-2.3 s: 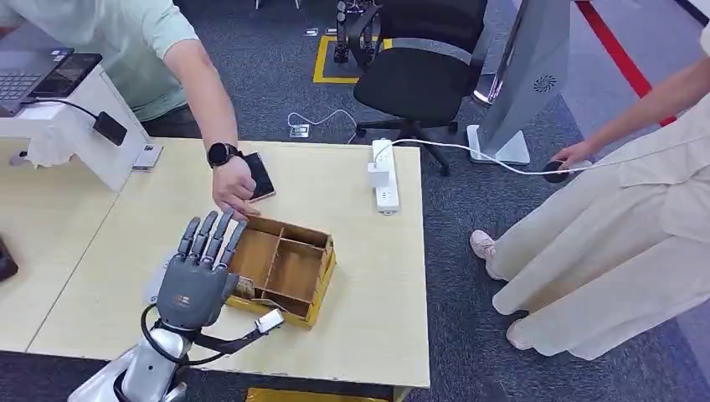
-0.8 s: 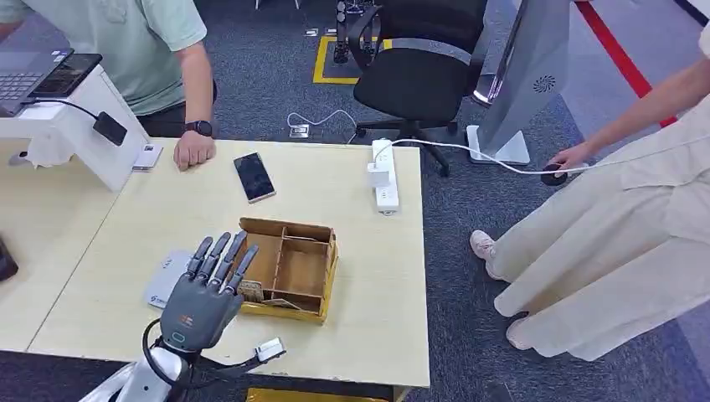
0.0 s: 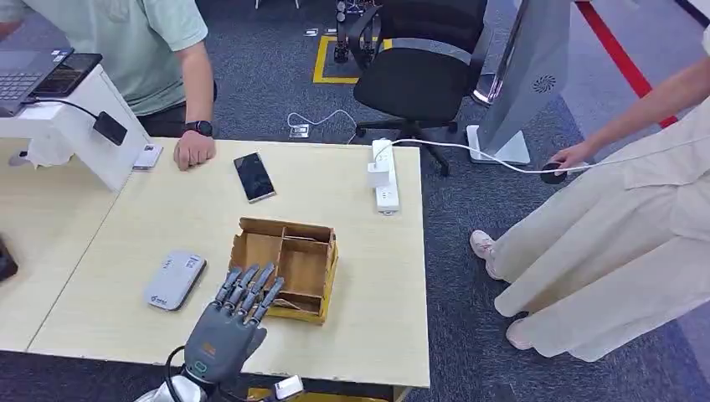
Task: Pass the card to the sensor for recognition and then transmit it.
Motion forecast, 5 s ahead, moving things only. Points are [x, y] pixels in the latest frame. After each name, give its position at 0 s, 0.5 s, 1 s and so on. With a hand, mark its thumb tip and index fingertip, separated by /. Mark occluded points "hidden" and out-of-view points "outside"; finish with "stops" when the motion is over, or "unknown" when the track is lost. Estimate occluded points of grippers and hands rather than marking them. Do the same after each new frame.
grey robot hand: [264, 331]/[282, 280] [282, 343]/[303, 292] [298, 344]/[321, 295] [313, 329]/[337, 284] [305, 324]/[328, 280] [280, 327]/[302, 280] [264, 330]/[287, 282] [259, 332]/[281, 284] [268, 330]/[290, 283] [277, 329]/[298, 281] [281, 324]/[301, 276]
human hand on the right: outside outside [704, 208]/[688, 214] [687, 210]/[665, 219] outside outside outside outside outside [708, 242]/[692, 251] [708, 241]/[694, 249]

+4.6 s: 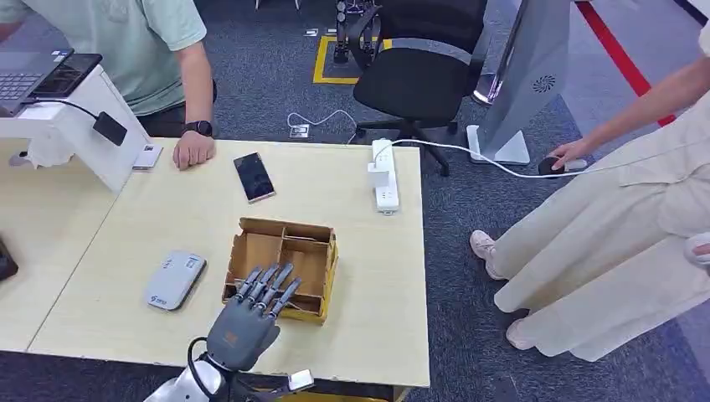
grey robot hand: [278, 329]/[300, 281] [283, 325]/[303, 278] [292, 331]/[314, 284] [300, 329]/[323, 283] [303, 323]/[326, 278] [301, 316]/[323, 269] [301, 317]/[313, 292] [300, 318]/[308, 306] [300, 320]/[307, 308] [302, 317]/[304, 307] [305, 313]/[301, 304]
human hand on the right: [708, 242]/[692, 251] [708, 239]/[693, 247] [698, 228]/[679, 236] [679, 219]/[656, 227] [667, 217]/[642, 224] [674, 226]/[650, 236] [683, 235]/[660, 245] [685, 234]/[663, 244] [682, 227]/[661, 237] [685, 225]/[664, 235] [690, 224]/[668, 234]

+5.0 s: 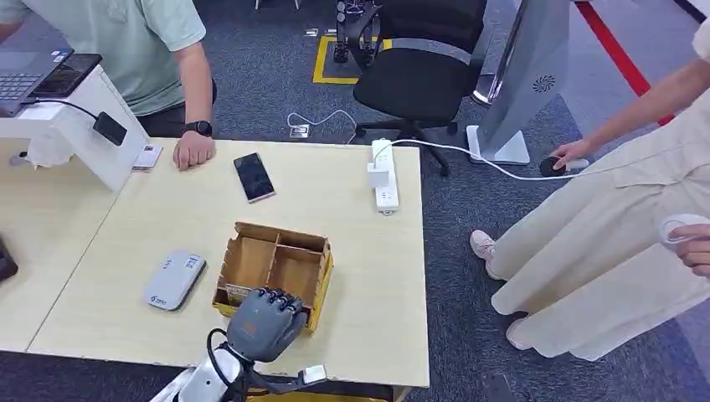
grey robot hand: [305, 313]/[301, 304] [298, 297]/[292, 286] [291, 281]/[282, 268] [295, 290]/[283, 268] [304, 313]/[296, 253] [305, 304]/[297, 234] [311, 291]/[302, 220] [312, 280]/[312, 215] [312, 268]/[322, 212] [311, 257]/[332, 208] [316, 264]/[343, 217]
human hand on the right: [690, 224]/[668, 234] [699, 221]/[682, 231] [707, 217]/[696, 227] outside [708, 209]/[701, 218] [700, 196]/[682, 205] [679, 181]/[657, 190] [664, 171]/[641, 178] [652, 162]/[628, 168] [639, 153]/[615, 158] [635, 157]/[610, 162]

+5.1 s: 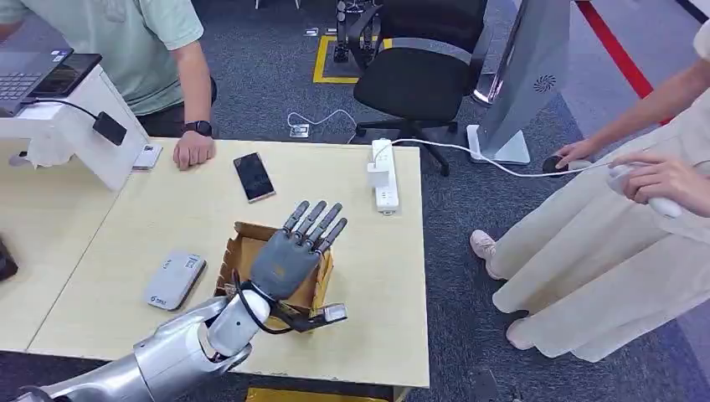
grey robot hand: [317, 267]/[345, 220] [319, 292]/[355, 253] [316, 270]/[342, 229] [291, 230]/[319, 172] [280, 237]/[311, 188] [269, 245]/[302, 204] [254, 250]/[288, 213] [222, 242]/[255, 195] [193, 240]/[226, 183] [181, 253]/[217, 194] [188, 246]/[224, 184]
human hand on the right: [635, 159]/[609, 163] [625, 148]/[599, 153] [676, 117]/[651, 126] [697, 144]/[674, 155] [696, 140]/[673, 151] [695, 136]/[671, 147] [694, 132]/[670, 143] outside outside outside outside

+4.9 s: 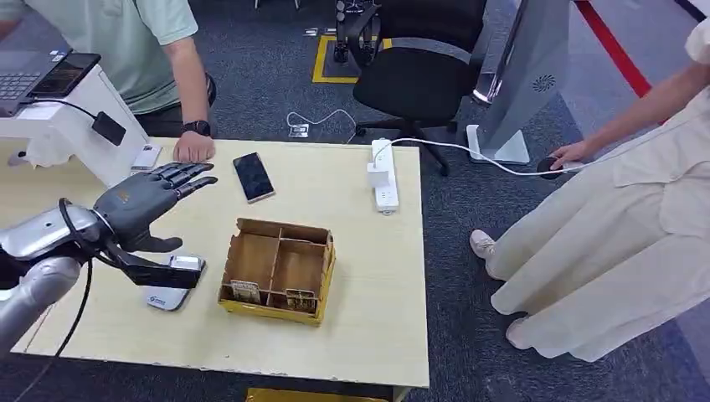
grey robot hand: [182, 242]/[217, 180] [206, 268]/[241, 207] [223, 289]/[255, 230] [249, 285]/[281, 225] [268, 272]/[301, 211] [284, 273]/[316, 213] [294, 276]/[327, 218] [305, 265]/[326, 224] [313, 249]/[323, 232] [312, 252]/[329, 224] [309, 264]/[342, 207]
human hand on the right: outside outside outside [708, 81]/[700, 92] [696, 82]/[679, 96] [681, 83]/[656, 98] [678, 77]/[653, 94] [678, 72]/[653, 89] [672, 70]/[646, 86] [662, 69]/[637, 86] [652, 70]/[627, 87]

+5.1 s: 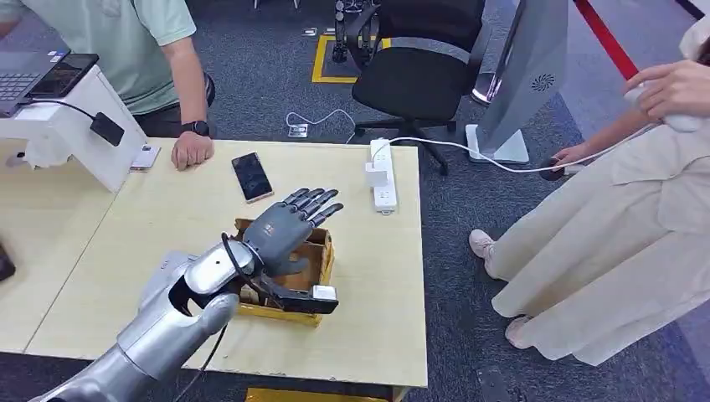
wooden desk organizer: [277, 272] [277, 272] [277, 272] [275, 282] [273, 291] stops
grey robot hand: [308, 263]/[342, 207] [306, 262]/[341, 207] [302, 262]/[337, 208] [305, 252]/[326, 222] [307, 242]/[314, 235] [309, 239]/[316, 232] [302, 221]/[310, 215] [282, 196]/[288, 188] [268, 170]/[273, 159] [266, 130]/[270, 119] [262, 121]/[266, 109]
human hand with wristwatch: [174, 159]/[181, 169] [174, 159]/[181, 169] [174, 159]/[181, 169] [174, 159]/[181, 169] [174, 159]/[181, 169] [174, 159]/[181, 169] [174, 159]/[181, 169] [175, 153]/[182, 163] [180, 128]/[186, 140] [186, 92]/[194, 110] [187, 91]/[196, 106]
human hand on the left: [551, 157]/[554, 169] [550, 157]/[554, 169] [549, 157]/[552, 169] [549, 156]/[552, 168] [549, 155]/[552, 168] [550, 155]/[553, 167] [550, 154]/[554, 167] [552, 154]/[554, 166] [555, 152]/[558, 163] [560, 149]/[562, 159] [562, 147]/[564, 158]
human hand on the right: [649, 72]/[623, 88] [639, 77]/[612, 94] [657, 80]/[631, 99] [660, 76]/[635, 95] [663, 72]/[639, 91] [682, 59]/[660, 77] [699, 47]/[679, 66] outside [660, 3]/[638, 16] [585, 1]/[559, 10] [576, 2]/[549, 11]

